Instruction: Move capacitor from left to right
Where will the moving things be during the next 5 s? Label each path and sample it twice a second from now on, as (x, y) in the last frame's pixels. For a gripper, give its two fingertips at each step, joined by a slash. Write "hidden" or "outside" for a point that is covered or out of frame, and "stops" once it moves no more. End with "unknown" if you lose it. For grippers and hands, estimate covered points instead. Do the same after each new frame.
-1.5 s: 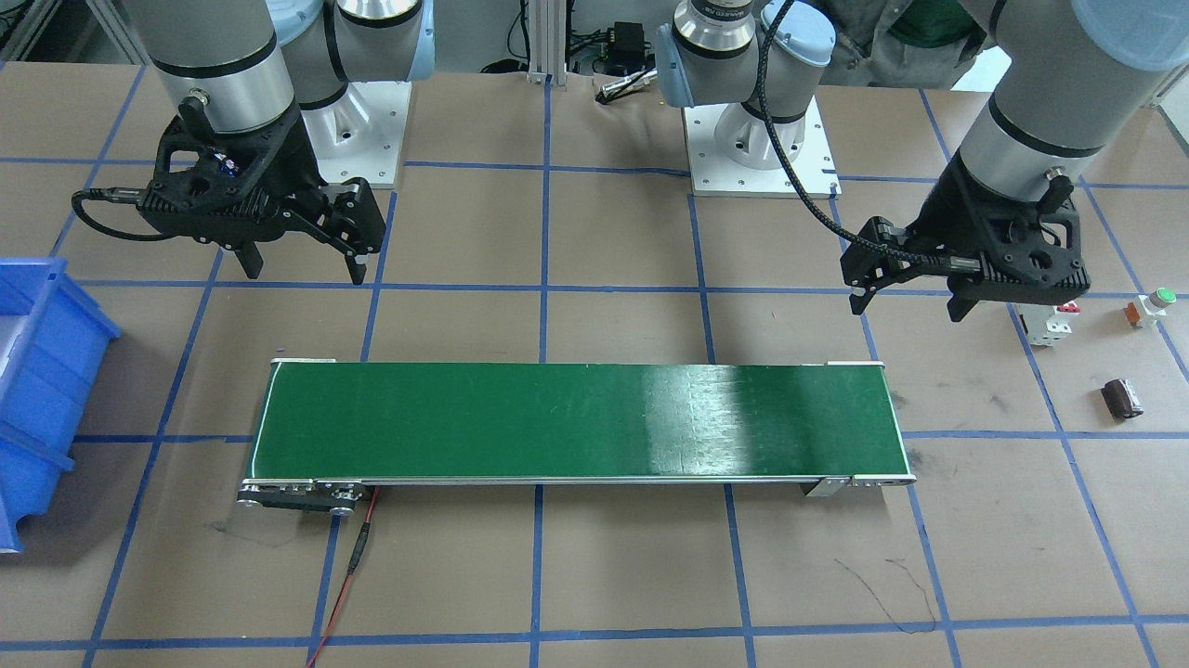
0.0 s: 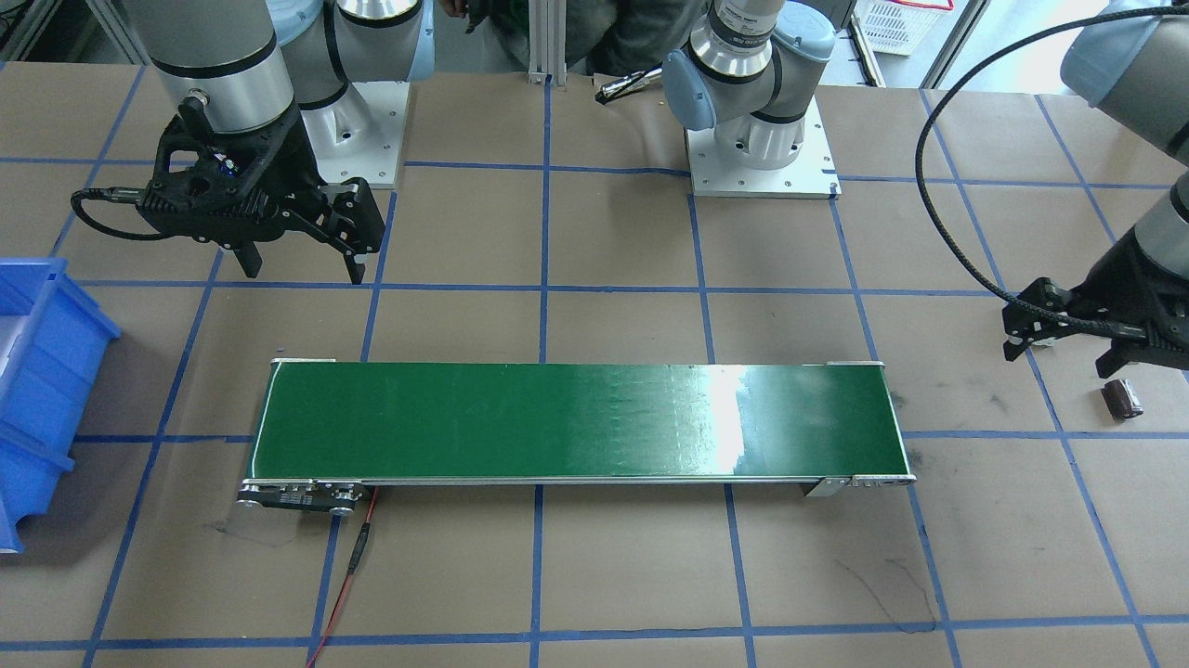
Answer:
robot's left gripper: (1093, 369)/(1007, 354) (1149, 385)/(1066, 364) (1149, 394)/(1074, 372) (1183, 393)/(1107, 380) outside/(1121, 399) (1184, 404)/(1116, 400) (1164, 392)/(1102, 390) (1143, 388)/(1088, 386) (1137, 391)/(1087, 389) (1138, 391)/(1093, 389) (1138, 390)/(1105, 389)

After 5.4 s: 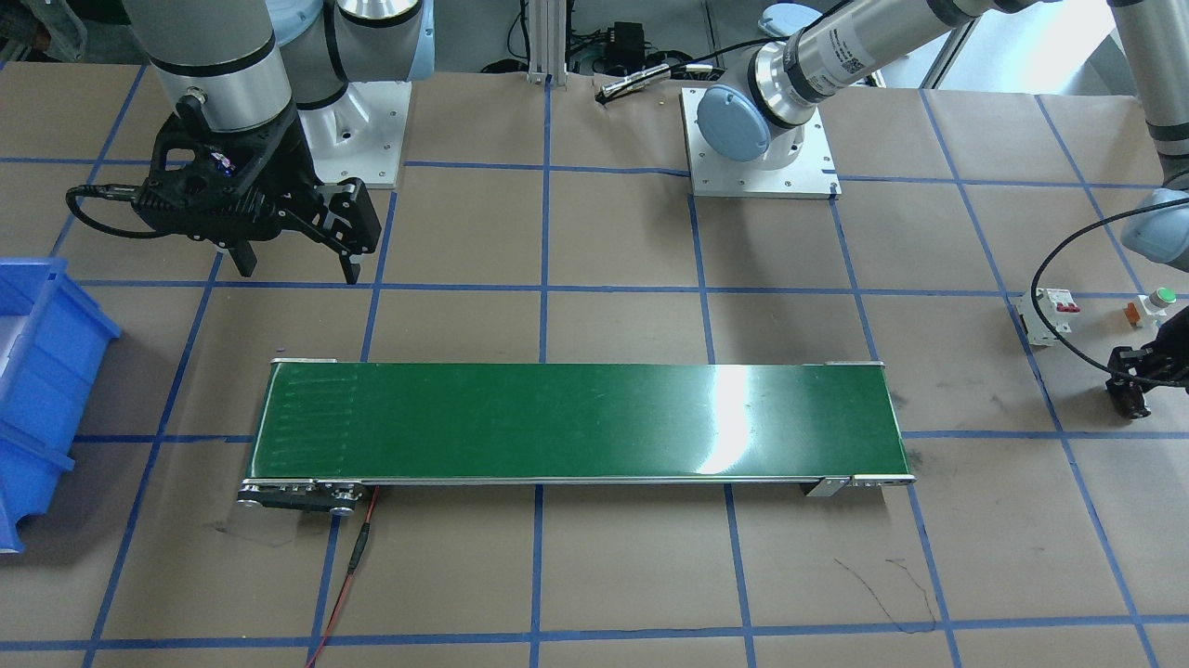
dark cylindrical capacitor: (1126, 397) (1154, 381) (1144, 375) (1039, 394) (950, 408) (896, 414) (842, 420) (806, 423) (799, 422) (793, 422) (774, 421)
robot's left gripper: (1134, 390)/(1111, 390) (1169, 370)/(1144, 371) (1168, 355)/(1141, 357) (1072, 369)/(1045, 370) (939, 391)/(910, 386) (860, 392)/(831, 388) (830, 400)/(803, 400) (811, 418)/(786, 421) (808, 429)/(783, 433) (799, 414)/(775, 417) (794, 402)/(770, 405)

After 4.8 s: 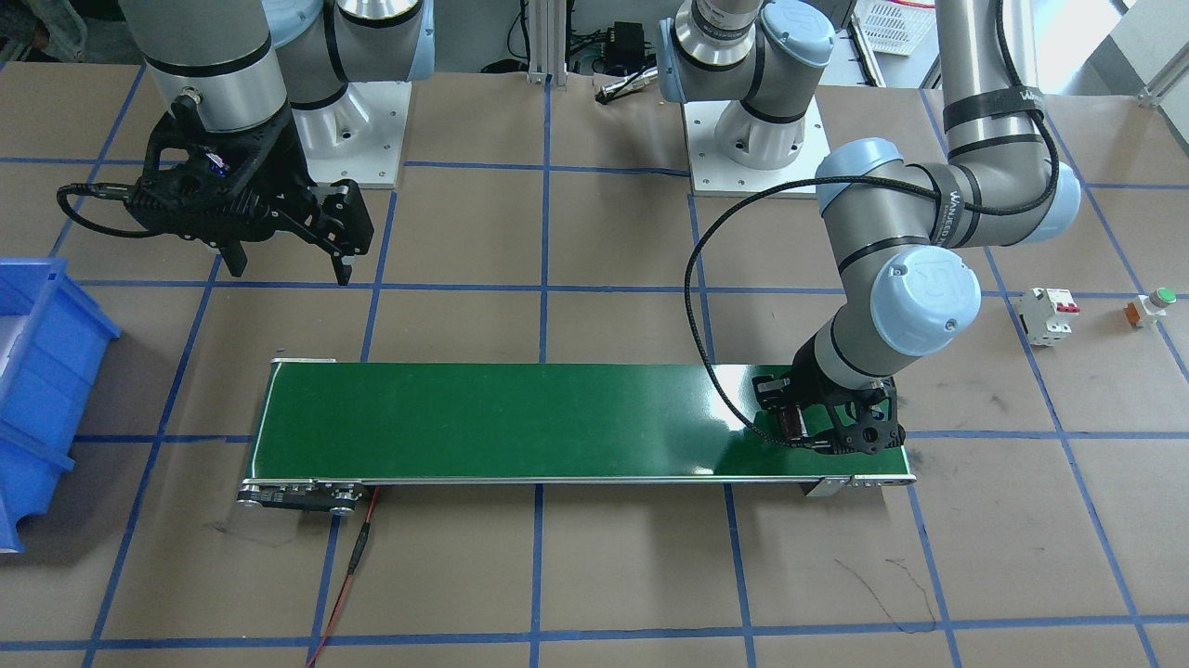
dark cylindrical capacitor: (790, 421) (753, 421) (717, 421) (682, 421) (648, 421) (617, 421) (586, 421) (555, 421) (524, 421) (493, 421) (459, 422)
robot's left gripper: (795, 404)/(771, 407) (794, 402)/(768, 406) (841, 394)/(773, 404) (890, 388)/(809, 392) (931, 384)/(844, 389) (945, 374)/(855, 379) (939, 366)/(848, 370) stops
robot's right gripper: (344, 280)/(248, 271) (342, 280)/(246, 271) (342, 280)/(246, 271) (334, 285)/(237, 280) (321, 303)/(227, 305) (343, 318)/(254, 325) (381, 340)/(302, 349) (400, 370)/(325, 381) (403, 384)/(330, 394) (405, 399)/(332, 406) (422, 404)/(353, 413)

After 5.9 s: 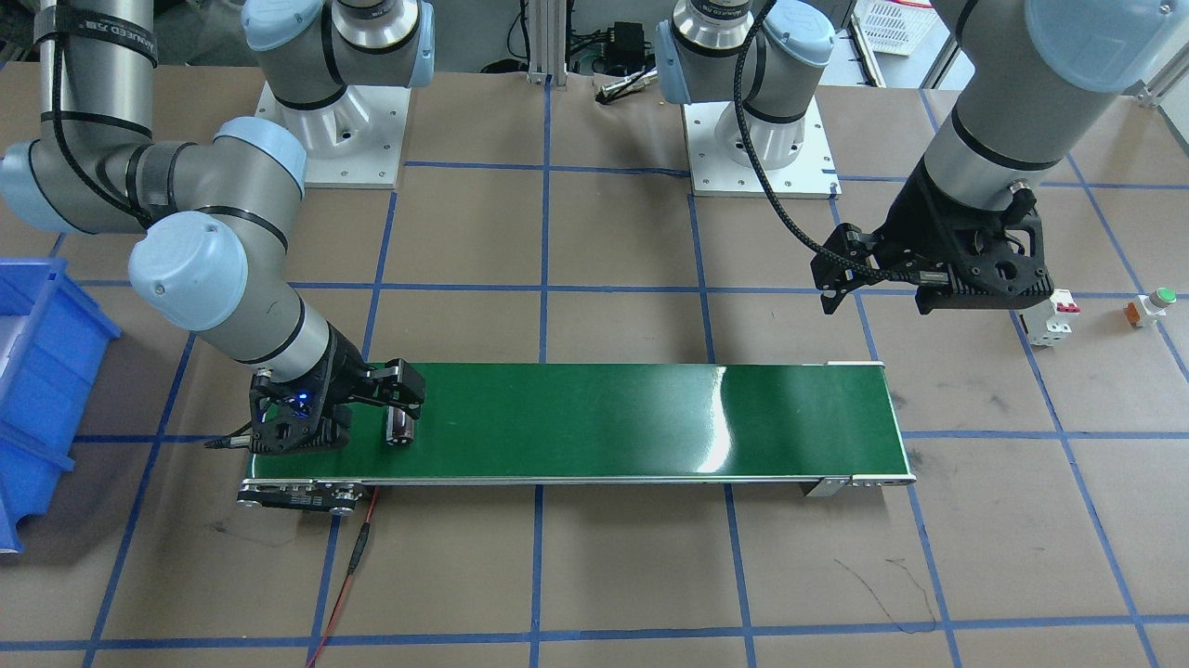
dark cylindrical capacitor: (398, 423) (381, 424) (360, 424) (200, 401) (41, 379) hidden hidden hidden hidden hidden hidden
robot's right gripper: (417, 410)/(351, 418) (405, 406)/(351, 412) (379, 410)/(354, 413) (300, 408)/(271, 410) (81, 370)/(44, 369) outside outside outside (15, 387)/outside outside outside

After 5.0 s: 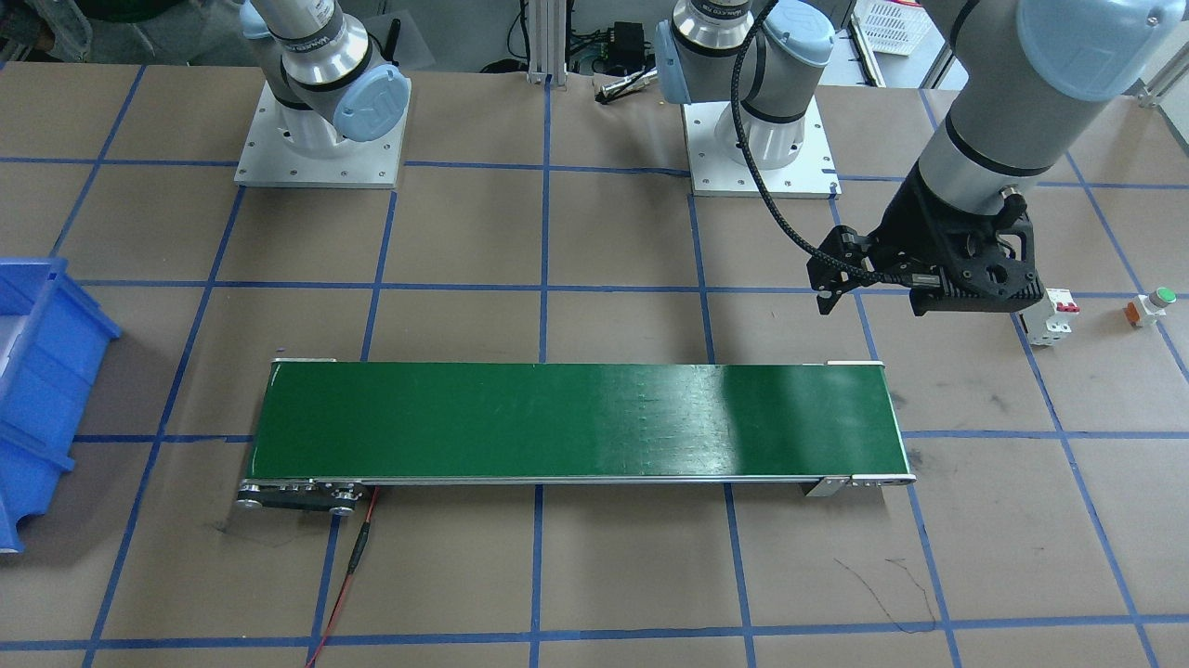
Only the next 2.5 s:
robot's right gripper: outside outside (63, 301)/outside (243, 292)/(147, 289) (319, 284)/(225, 282) (326, 284)/(232, 282)

